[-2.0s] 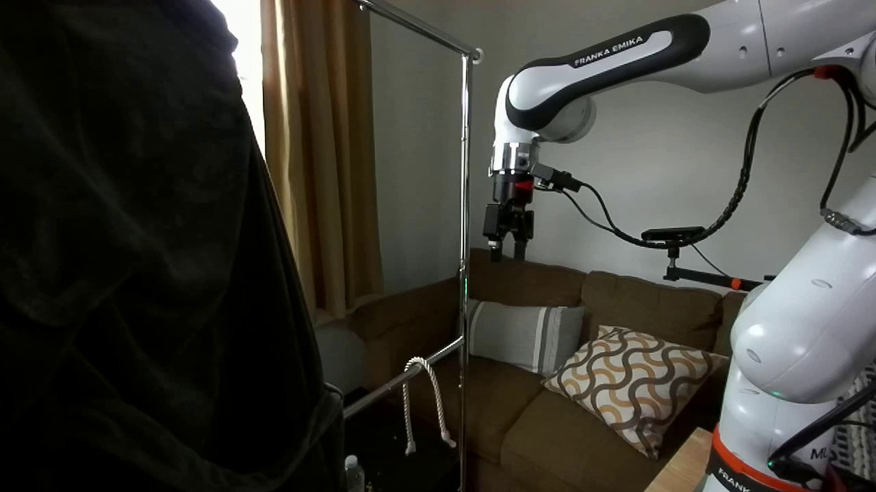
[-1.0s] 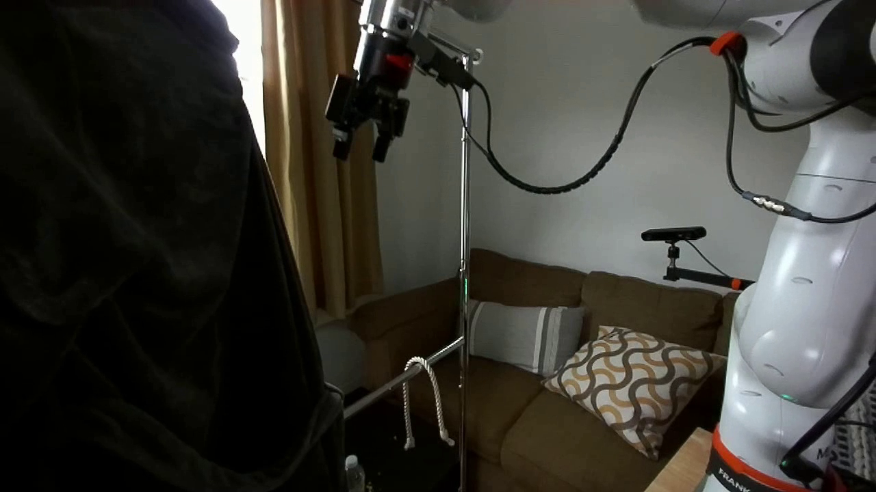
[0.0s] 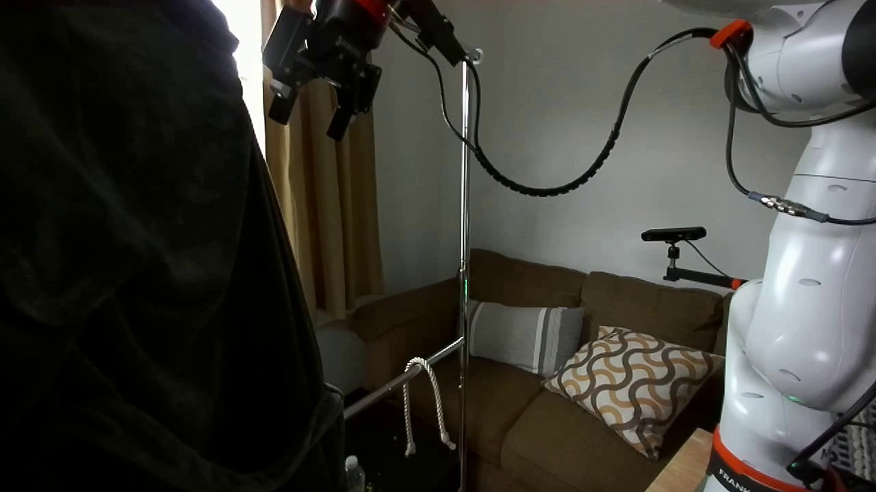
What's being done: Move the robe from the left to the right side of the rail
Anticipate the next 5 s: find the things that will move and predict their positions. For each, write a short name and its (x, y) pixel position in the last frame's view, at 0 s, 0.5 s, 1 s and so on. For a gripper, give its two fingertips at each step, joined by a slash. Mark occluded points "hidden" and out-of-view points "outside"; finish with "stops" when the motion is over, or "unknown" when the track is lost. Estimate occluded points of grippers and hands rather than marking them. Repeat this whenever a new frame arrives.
dark grey robe on hanger: (144, 260) (144, 260) (144, 260) (144, 260) (144, 260) (144, 260) (145, 261) (149, 262) (168, 265) (201, 268) (222, 270)
gripper: (331, 136)/(280, 122) (289, 70)/(226, 39) (269, 29)/outside (265, 35)/outside (223, 12)/outside (178, 4)/outside outside (144, 41)/outside (192, 43)/(129, 8) (193, 24)/(176, 15) (197, 18)/(188, 13)

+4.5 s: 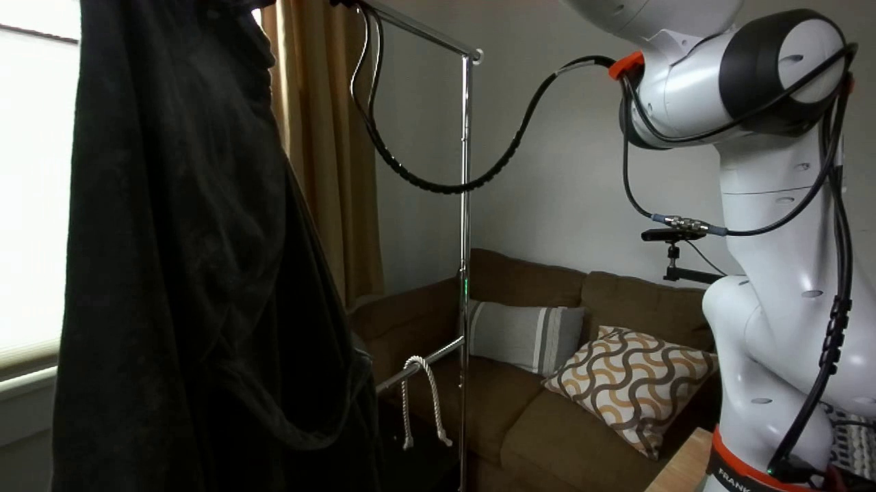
dark grey robe on hanger: (200, 268) (222, 269) (226, 273) (253, 271) (279, 269) (321, 256) (333, 259) (401, 265) (449, 263) (472, 258) (496, 252)
gripper: (193, 24)/(174, 13) (197, 19)/(187, 14) outside outside outside outside outside outside (507, 3)/(500, 2) (511, 19)/(506, 18) (487, 17)/(482, 16)

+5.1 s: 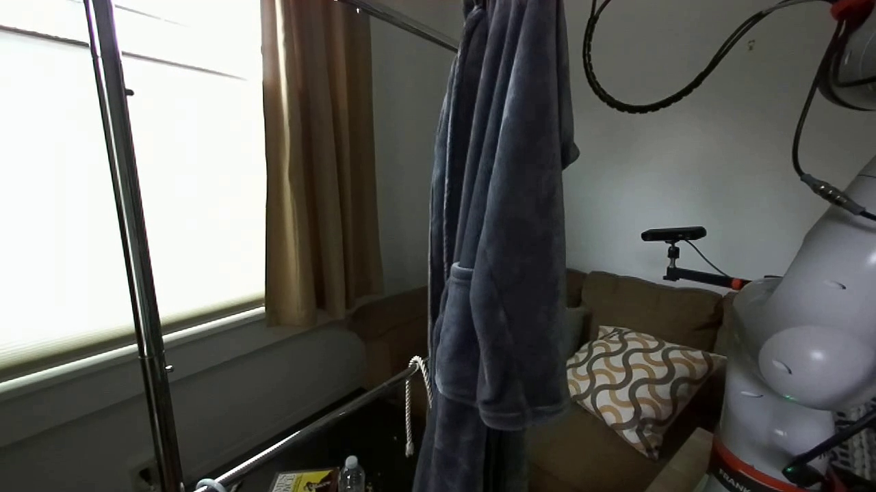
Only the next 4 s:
dark grey robe on hanger: (500, 251) (503, 258) (510, 262) (513, 261) (513, 265) (512, 269) (504, 273) (486, 275) (467, 277)
white rope: (424, 399) (394, 427) stops
gripper: (485, 14)/(480, 14) (478, 17)/(475, 16) (482, 41)/(479, 41) (494, 55)/(491, 55) (492, 67)/(488, 67) (494, 66)/(490, 65) (486, 82)/(482, 81) (478, 75)/(471, 73) (504, 35)/(478, 31)

